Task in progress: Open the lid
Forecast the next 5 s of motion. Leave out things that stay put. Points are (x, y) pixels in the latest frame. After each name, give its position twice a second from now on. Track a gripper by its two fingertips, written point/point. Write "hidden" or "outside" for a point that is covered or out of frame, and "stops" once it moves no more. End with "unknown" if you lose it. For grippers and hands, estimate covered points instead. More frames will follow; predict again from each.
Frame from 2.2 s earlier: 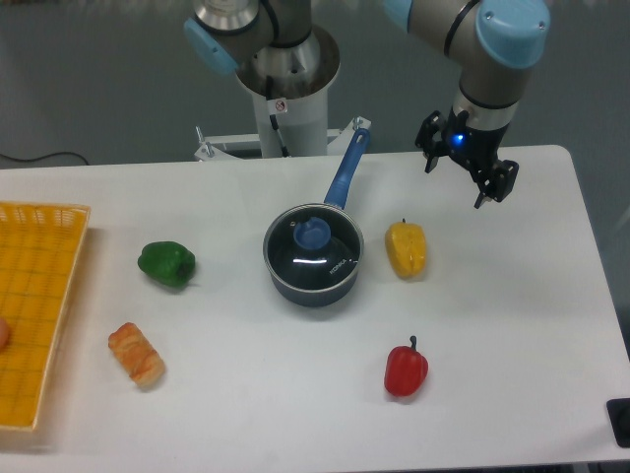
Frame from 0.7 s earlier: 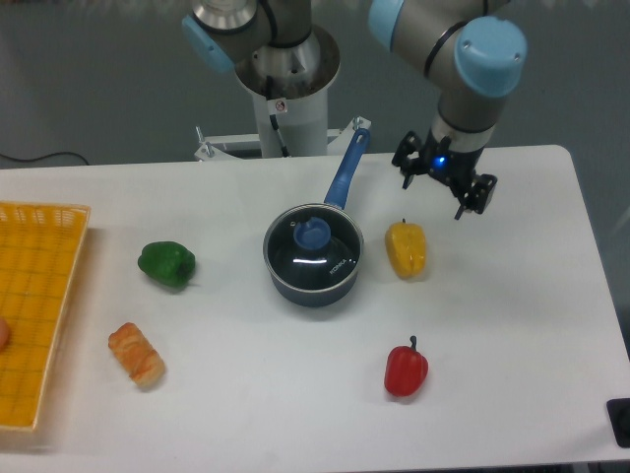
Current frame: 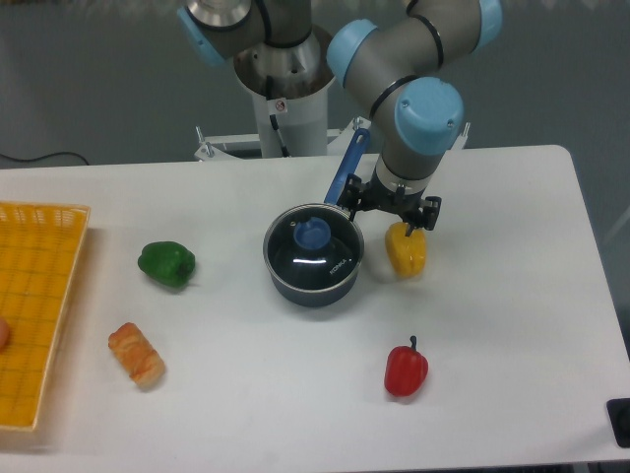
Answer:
glass pot lid with blue knob: (313, 247) (313, 247) (313, 247) (313, 247) (313, 247) (313, 247) (314, 248) (318, 249) (323, 255) (327, 277) (325, 306)
gripper: (404, 230)/(353, 216) (384, 231)/(331, 228) (350, 234)/(298, 230) (332, 235)/(280, 228) (332, 238)/(282, 232) (331, 238)/(293, 234) (327, 240)/(298, 237) (331, 236)/(303, 233) (338, 239)/(308, 235) (341, 259)/(310, 257) (340, 295)/(309, 299)

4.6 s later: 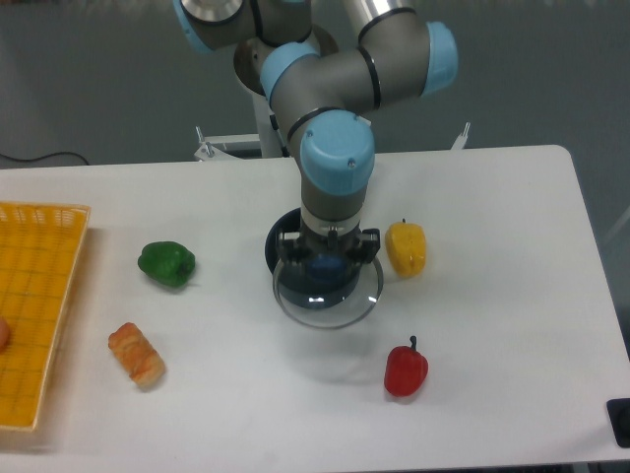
glass pot lid with blue knob: (328, 282) (324, 312) (319, 333) (312, 342) (309, 347) (309, 351) (309, 361) (308, 371) (299, 372) (291, 371) (288, 369)
gripper: (340, 267)/(309, 266) (337, 301)/(306, 305) (329, 321)/(300, 327) (320, 329)/(291, 336) (318, 332)/(293, 339) (317, 335)/(294, 341) (319, 346)/(295, 353) (319, 353)/(296, 361) (307, 359)/(284, 366) (299, 358)/(277, 365) (295, 355)/(273, 362)

